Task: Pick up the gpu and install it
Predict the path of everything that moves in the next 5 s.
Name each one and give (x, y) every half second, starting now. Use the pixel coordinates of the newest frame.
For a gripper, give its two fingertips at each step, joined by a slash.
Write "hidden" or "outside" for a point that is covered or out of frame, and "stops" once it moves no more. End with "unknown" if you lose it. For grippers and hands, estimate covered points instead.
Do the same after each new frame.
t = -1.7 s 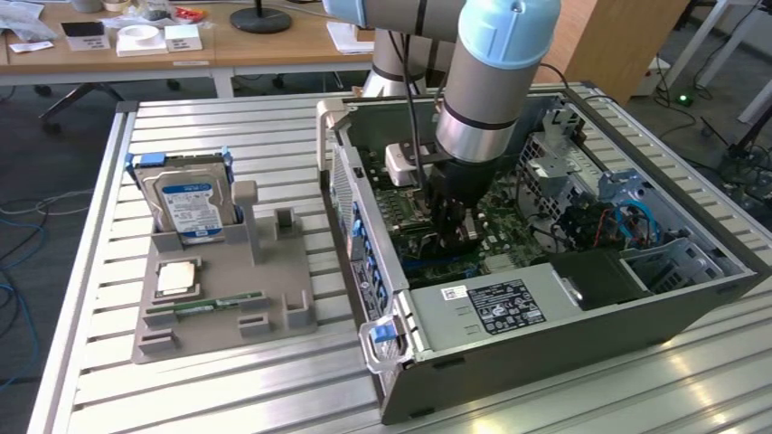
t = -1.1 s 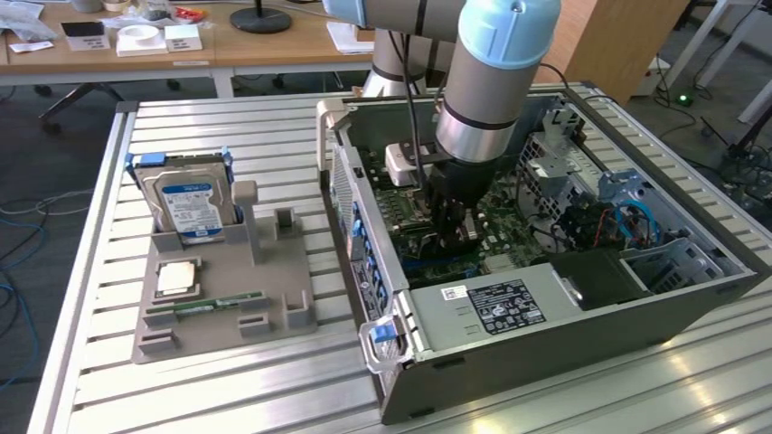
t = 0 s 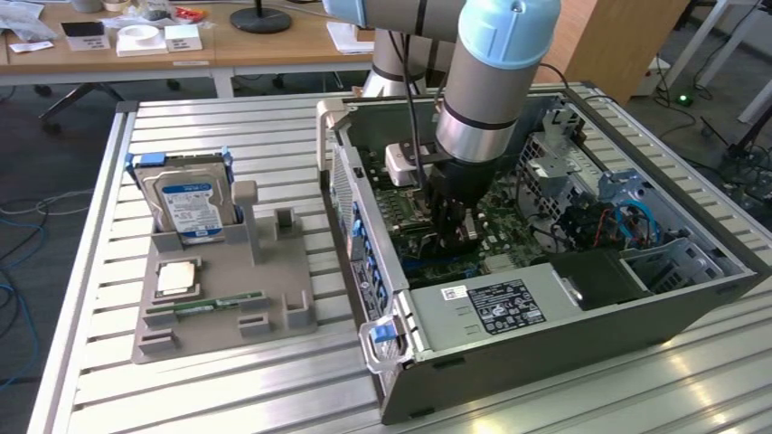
gripper: (435, 241)/(439, 251) (435, 242)/(439, 251) (435, 242)/(438, 251) (435, 242)/(438, 251) (435, 242)/(438, 251) (433, 238)/(440, 255) (431, 232)/(443, 259) (431, 232)/(443, 259) (432, 230)/(444, 257) (433, 226)/(445, 253) (434, 221)/(447, 248)

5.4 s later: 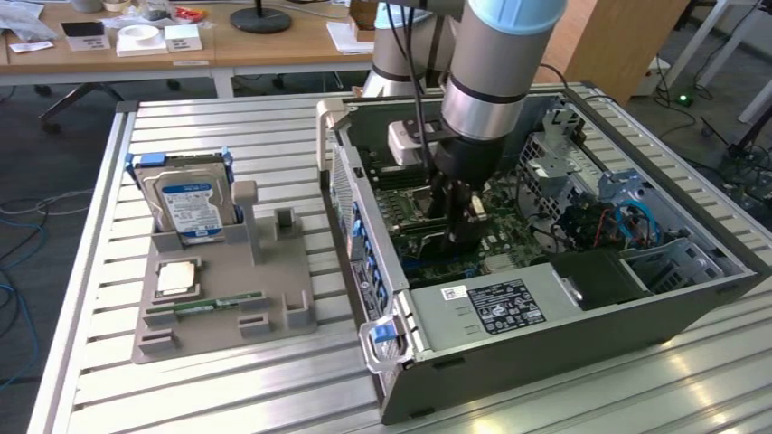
gripper: (435, 219)/(448, 246) (436, 214)/(449, 241) (438, 210)/(450, 237) (439, 206)/(452, 233) (440, 201)/(454, 228) (442, 195)/(456, 222) (444, 189)/(458, 217) (446, 182)/(460, 210) (448, 175)/(462, 203) stops

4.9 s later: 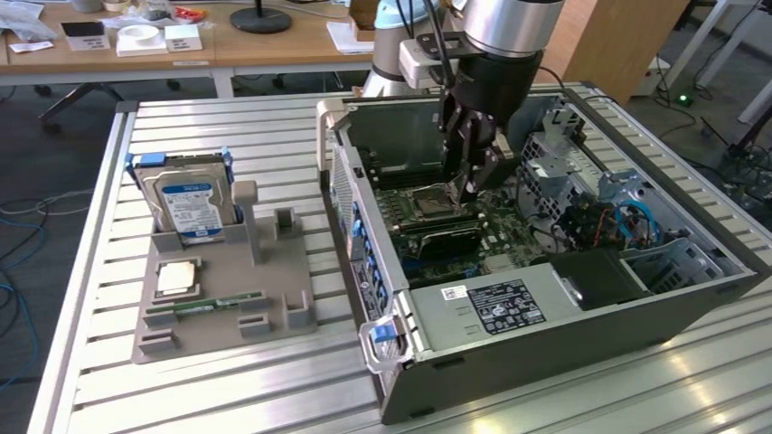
gripper: (448, 173)/(463, 201) (448, 173)/(463, 201) (450, 177)/(461, 198) (454, 185)/(457, 191) (455, 188)/(455, 188) (454, 190)/(454, 190) (453, 195)/(453, 196) (451, 199)/(452, 200) stops

